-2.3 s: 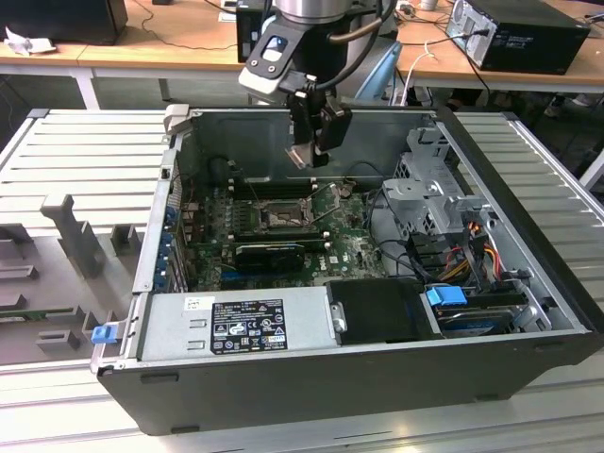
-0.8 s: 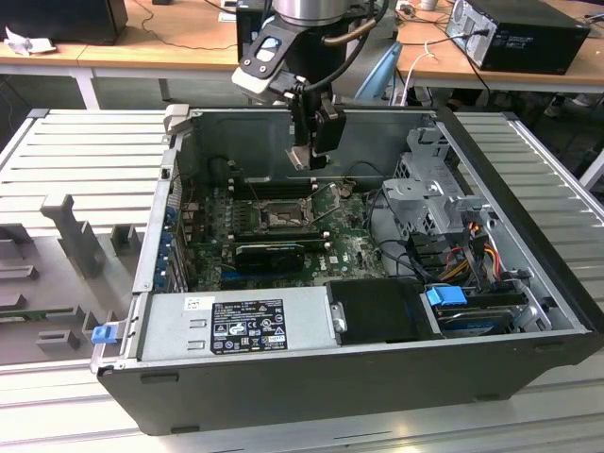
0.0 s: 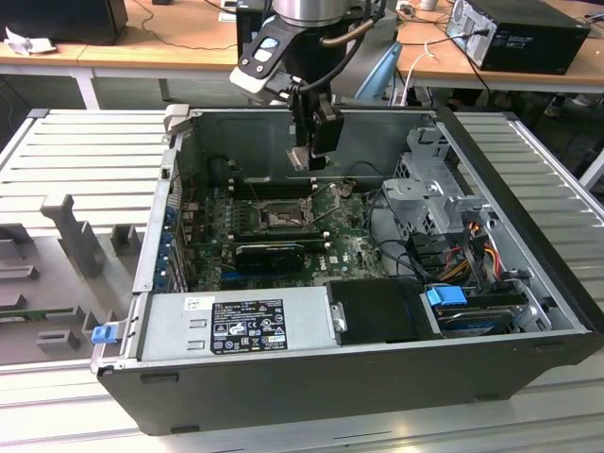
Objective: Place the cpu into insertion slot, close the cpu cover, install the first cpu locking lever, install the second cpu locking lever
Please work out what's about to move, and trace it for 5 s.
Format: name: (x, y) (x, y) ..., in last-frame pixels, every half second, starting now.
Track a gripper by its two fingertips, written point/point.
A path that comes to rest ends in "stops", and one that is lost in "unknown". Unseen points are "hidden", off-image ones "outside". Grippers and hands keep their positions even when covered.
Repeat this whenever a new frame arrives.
silver cpu chip: (305, 158) (305, 159) (305, 160) (304, 163) (303, 165) (302, 172) (302, 177) (301, 181) (301, 184) (300, 188) (300, 191)
gripper: (315, 170)/(305, 150) (315, 171)/(305, 151) (314, 173)/(306, 153) (311, 174)/(303, 154) (310, 178)/(303, 158) (309, 186)/(302, 165) (308, 190)/(301, 170) (308, 194)/(301, 174) (308, 197)/(301, 177) (307, 200)/(301, 179) (307, 204)/(300, 184)

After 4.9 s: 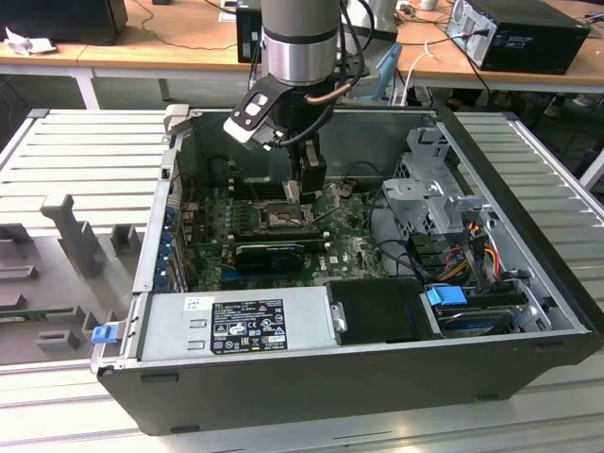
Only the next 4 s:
silver cpu chip: (300, 191) (300, 192) (300, 193) (299, 194) (298, 196) (297, 197) (295, 200) stops
gripper: (307, 203)/(300, 183) (306, 206)/(301, 186) (305, 207)/(301, 187) (304, 208)/(300, 188) (303, 209)/(299, 189) (300, 209)/(297, 189) (298, 214)/(295, 194) stops

